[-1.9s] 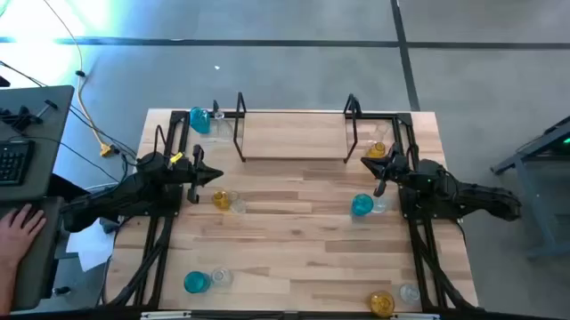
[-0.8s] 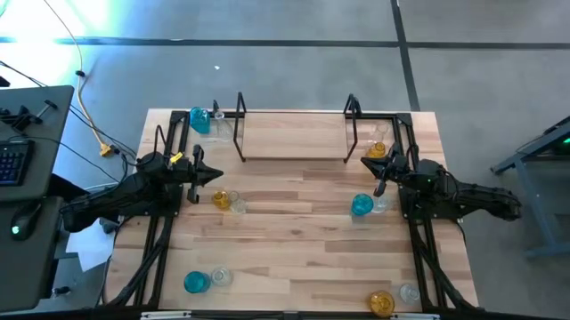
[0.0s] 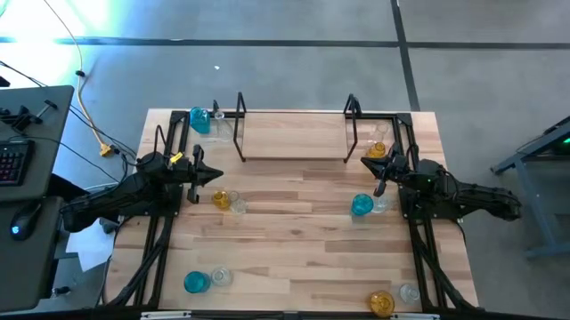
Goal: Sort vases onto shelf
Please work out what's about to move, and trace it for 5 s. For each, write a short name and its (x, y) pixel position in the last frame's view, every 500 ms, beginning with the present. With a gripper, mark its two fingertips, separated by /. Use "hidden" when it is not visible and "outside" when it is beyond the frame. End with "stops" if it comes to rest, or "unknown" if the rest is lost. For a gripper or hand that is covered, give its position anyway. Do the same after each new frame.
clear glass vase: (379, 134) (379, 134) (379, 134) (379, 134) (379, 134) (379, 134) (379, 134) (379, 130) (377, 114) (359, 116) (340, 117)
robot's left gripper: (223, 173)/(223, 173) (223, 172)/(223, 172) (222, 166)/(222, 166) (222, 162)/(222, 162) stops
robot's right gripper: (361, 159)/(361, 159) (363, 155)/(363, 155) (378, 132)/(378, 132) (375, 127)/(386, 124) (374, 126)/(391, 127) (374, 125)/(390, 126) (371, 128)/(384, 128) (376, 125)/(386, 125) (382, 88)/(393, 89) (335, 72)/(346, 70) (319, 93)/(329, 90)

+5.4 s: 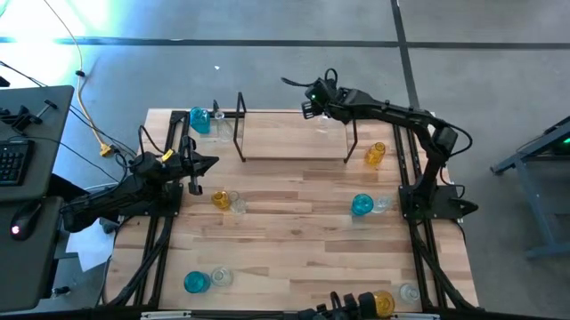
robot's left gripper: (219, 159)/(219, 159) (219, 159)/(219, 159) (219, 159)/(219, 159) (219, 159)/(219, 159) (219, 159)/(219, 159) (219, 158)/(219, 158) (219, 159)/(219, 159) (220, 159)/(220, 159) (220, 161)/(220, 161) (217, 145)/(217, 145) (208, 132)/(208, 132)
robot's right gripper: (318, 103)/(328, 101) (320, 106)/(330, 104) (321, 106)/(335, 103) (329, 102)/(343, 98) (328, 110)/(338, 105) (329, 117)/(330, 117) (335, 111)/(335, 111) (336, 110)/(336, 110) (304, 137)/(304, 137) (285, 162)/(285, 162) (290, 173)/(290, 173)

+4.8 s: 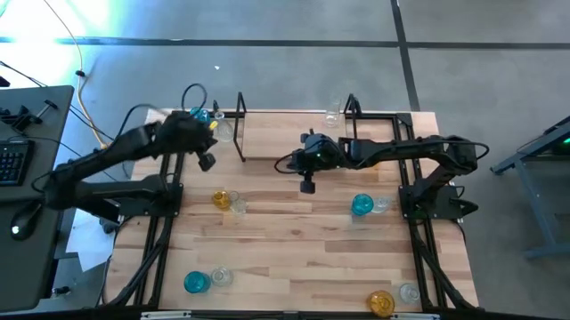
teal glass vase: (199, 120) hidden hidden (199, 120) (196, 121) (196, 103) (232, 102) (265, 131) (272, 135) stops
robot's left gripper: (215, 140)/(215, 140) (203, 125)/(203, 125) (196, 115)/(199, 120) (195, 113)/(198, 118) (194, 118)/(195, 119) (190, 100)/(191, 102) (223, 97)/(224, 99) (269, 128)/(269, 129) (271, 128)/(271, 130) (275, 129)/(276, 130) (276, 126)/(279, 134)
robot's right gripper: (287, 168)/(287, 168) (298, 181)/(298, 181) (312, 185)/(312, 185) (312, 189)/(312, 189) (312, 189)/(312, 189) (312, 188)/(312, 188) (311, 187)/(311, 187) (312, 189)/(312, 189) stops

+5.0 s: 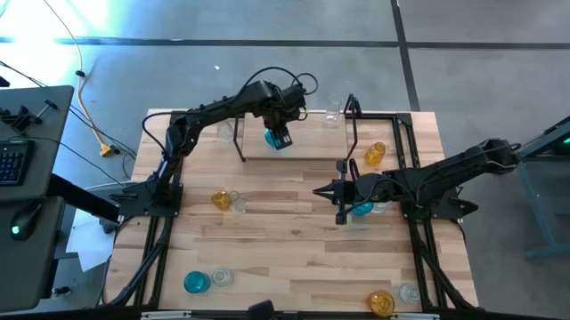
teal glass vase: (275, 133) (275, 133) (275, 133) (275, 133) (275, 133) (275, 133) (275, 133) (275, 133) (275, 133) (283, 125) (293, 116)
robot's left gripper: (276, 126)/(279, 134) (275, 115)/(278, 124) (288, 113)/(288, 115) (293, 119)/(293, 119) (261, 126)/(261, 126) (240, 127)/(240, 127) (237, 131)/(237, 131) stops
robot's right gripper: (313, 192)/(313, 192) (313, 192)/(313, 192) (314, 192)/(314, 192) (313, 192)/(313, 192) (305, 170)/(306, 169) (280, 150)/(286, 138) (270, 130)/(280, 118) (269, 131)/(278, 120) (269, 131)/(277, 121) (274, 128)/(280, 120) (295, 106)/(299, 98)

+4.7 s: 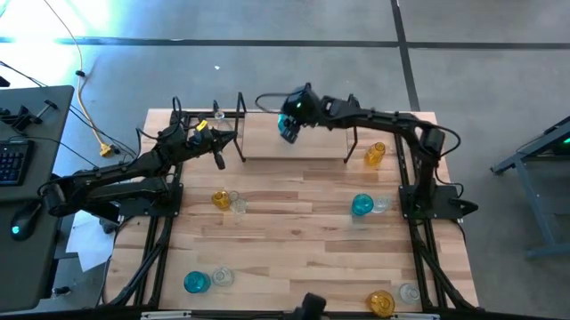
teal glass vase: (288, 120) (297, 113) (305, 107) (305, 110) (307, 111) stops
robot's right gripper: (284, 118)/(289, 110) (300, 102)/(304, 94) (301, 104)/(304, 97) (301, 108)/(305, 100) (304, 110)/(309, 100) (308, 105)/(314, 96) (308, 108)/(315, 99) (311, 106)/(319, 98) (298, 105)/(303, 97) (301, 96)/(302, 95) (312, 95)/(312, 95)

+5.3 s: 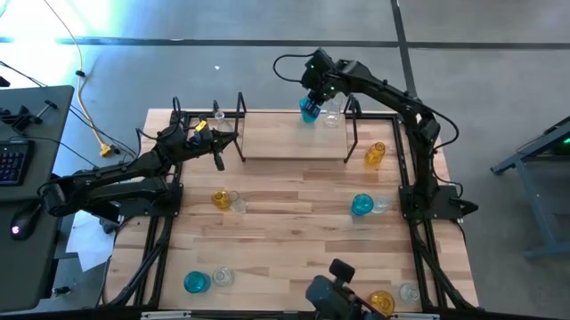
robot's right gripper: (311, 98)/(311, 98) (311, 100)/(311, 100) (313, 103)/(313, 103) (314, 101)/(314, 101) (304, 111)/(304, 111) (309, 125)/(309, 125) (308, 122)/(308, 122) (305, 117)/(305, 117) (293, 130)/(293, 130) (299, 150)/(299, 150) (321, 181)/(322, 179)

